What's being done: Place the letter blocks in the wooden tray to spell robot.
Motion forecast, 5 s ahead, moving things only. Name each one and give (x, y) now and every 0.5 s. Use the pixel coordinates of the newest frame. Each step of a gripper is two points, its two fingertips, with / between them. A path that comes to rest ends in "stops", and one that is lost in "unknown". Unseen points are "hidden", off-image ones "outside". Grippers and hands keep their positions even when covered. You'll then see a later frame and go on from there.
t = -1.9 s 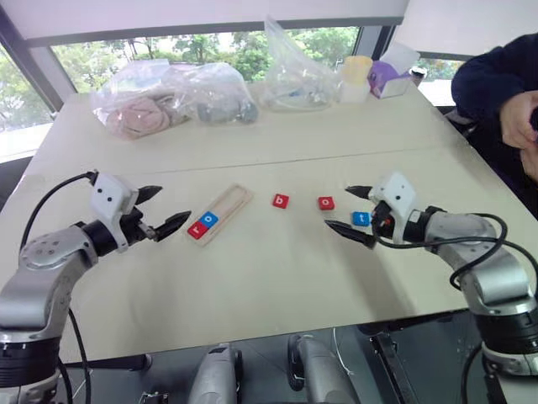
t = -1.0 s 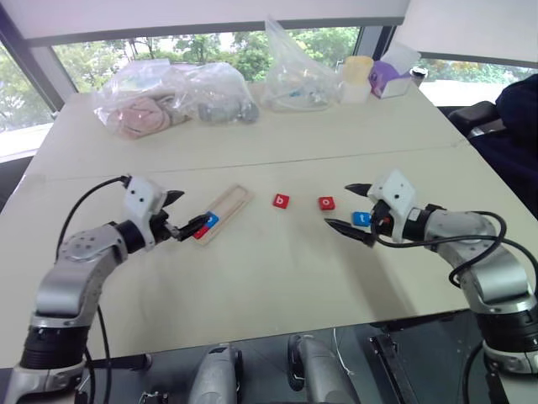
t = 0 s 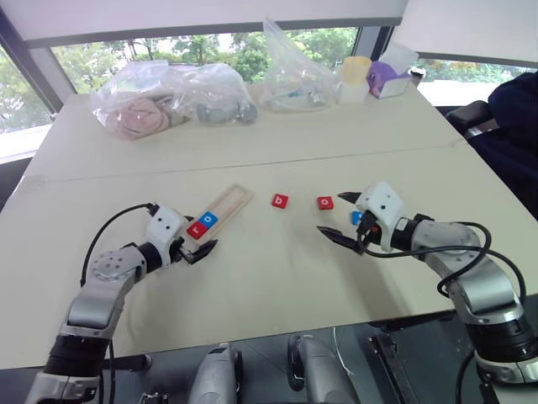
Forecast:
wooden tray: (219, 215) (218, 216) (221, 216) (222, 217) (235, 238) (254, 259) (261, 262) stops
red letter r block: (197, 230) (197, 230) (200, 229) (202, 229) (210, 246) (226, 261) (233, 263) (236, 265) (235, 266) stops
blue letter o block: (208, 220) (209, 219) (213, 218) (218, 216) (232, 235) (251, 255) (259, 258) (262, 261) (260, 261) (259, 261) (256, 261)
left gripper: (194, 218)/(219, 240) (194, 219)/(218, 240) (195, 221)/(216, 240) (194, 223)/(216, 241) (205, 236)/(220, 261) (223, 249)/(231, 281) (231, 249)/(238, 284) (234, 250)/(241, 288) (228, 236)/(238, 275) (222, 223)/(235, 262) (215, 219)/(230, 257)
right gripper: (337, 195)/(316, 226) (337, 195)/(316, 227) (335, 196)/(315, 227) (335, 195)/(314, 227) (335, 194)/(314, 227) (337, 195)/(317, 228) (340, 196)/(319, 228) (336, 197)/(318, 230) (321, 195)/(304, 225) (305, 193)/(290, 221) (292, 193)/(279, 218)

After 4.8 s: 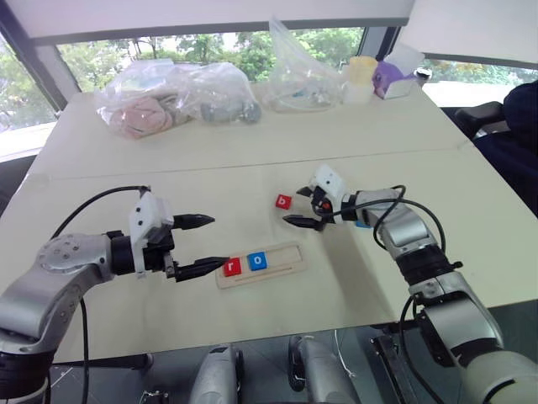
red letter b block: (283, 202) (282, 202) (280, 201) (280, 201) (282, 215) (277, 240) (271, 254) (272, 257) (271, 257) (268, 259) (265, 260)
right gripper: (296, 193)/(282, 218) (287, 193)/(274, 218) (278, 193)/(266, 219) (278, 194)/(270, 211) (280, 208)/(278, 223) (272, 231)/(275, 250) (266, 244)/(268, 264) (268, 247)/(270, 266) (268, 247)/(270, 267) (264, 249)/(267, 268) (260, 250)/(263, 269)

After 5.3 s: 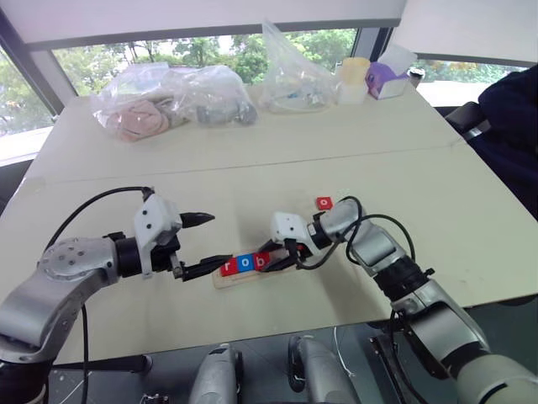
red letter o block: (324, 203) (324, 203) (324, 203) (324, 203) (324, 203) hidden (321, 202) (324, 205) (328, 214) (331, 231) (333, 239)
left gripper: (215, 217)/(233, 255) (215, 217)/(233, 255) (215, 216)/(234, 254) (211, 220)/(228, 259) (205, 226)/(220, 266) (205, 221)/(220, 261) (216, 221)/(229, 260) (219, 219)/(233, 258) (220, 218)/(234, 257) stops
right gripper: (257, 251)/(260, 270) (255, 249)/(258, 268) (254, 243)/(258, 279) (254, 231)/(255, 266) (254, 218)/(252, 252) (277, 174)/(264, 205) (335, 175)/(307, 185) (335, 194)/(305, 202) (338, 207)/(314, 213) (338, 226)/(321, 232) (338, 225)/(322, 245)

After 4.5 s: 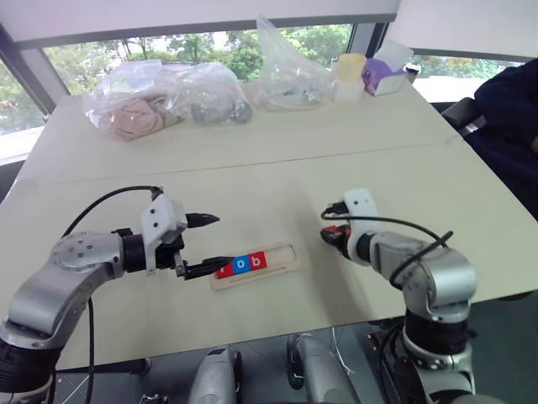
red letter o block: (331, 231) (333, 239) (335, 247) (339, 249) (338, 248) (302, 247) (286, 251) (282, 253) stops
right gripper: (338, 226)/(321, 232) (338, 225)/(322, 245) (337, 223)/(323, 257) (333, 226)/(335, 261) (335, 234)/(338, 258) (303, 237)/(305, 256) (288, 241)/(290, 260) (283, 243)/(285, 263) (282, 245)/(286, 263) (273, 210)/(278, 246) (289, 219)/(293, 253)

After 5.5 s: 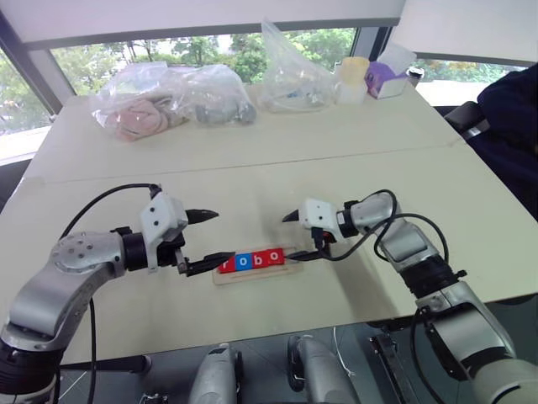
blue letter t block: hidden hidden hidden (360, 219) (356, 228) (352, 237) (347, 247) (342, 252) stops
left gripper: (219, 214)/(236, 252) (221, 215)/(238, 253) (224, 215)/(241, 253) (227, 215)/(243, 253) (228, 215)/(244, 253) (230, 215)/(245, 253) (232, 216)/(246, 253) (234, 216)/(248, 253) (236, 211)/(250, 250) (229, 209)/(244, 246) (227, 209)/(241, 247)
right gripper: (282, 221)/(284, 257) (279, 218)/(282, 254) (328, 202)/(312, 223) (372, 194)/(340, 203) (366, 210)/(340, 218) (361, 226)/(340, 233) (355, 241)/(338, 248) (349, 236)/(325, 253) (351, 237)/(339, 271) (343, 239)/(342, 276) (338, 243)/(339, 265)

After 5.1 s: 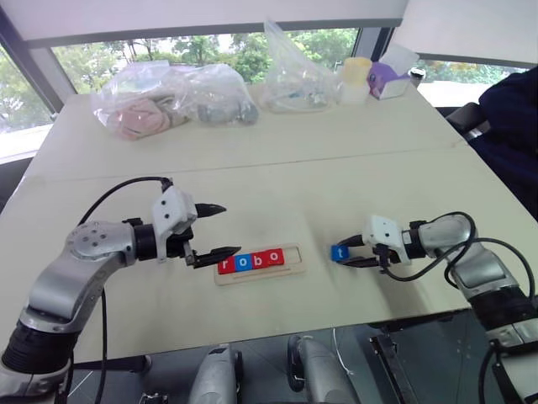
red letter r block: (226, 265) (228, 265) (226, 265) (226, 265) (229, 260) (232, 252) stops
blue letter t block: (340, 252) (299, 251) (297, 254) (292, 255) (295, 255) (298, 258) (298, 260) (298, 262) stops
left gripper: (227, 210)/(241, 247) (226, 209)/(241, 247) (225, 218)/(240, 257) (221, 223)/(232, 264) (221, 221)/(233, 261) (223, 217)/(235, 258) (226, 216)/(238, 256) stops
right gripper: (337, 244)/(338, 263) (295, 242)/(298, 261) (293, 245)/(296, 264) (288, 246)/(292, 264) (286, 237)/(290, 263) (287, 218)/(291, 255) (292, 207)/(294, 244) (292, 214)/(292, 251) (293, 215)/(293, 252) (294, 214)/(294, 251) (292, 218)/(293, 255)

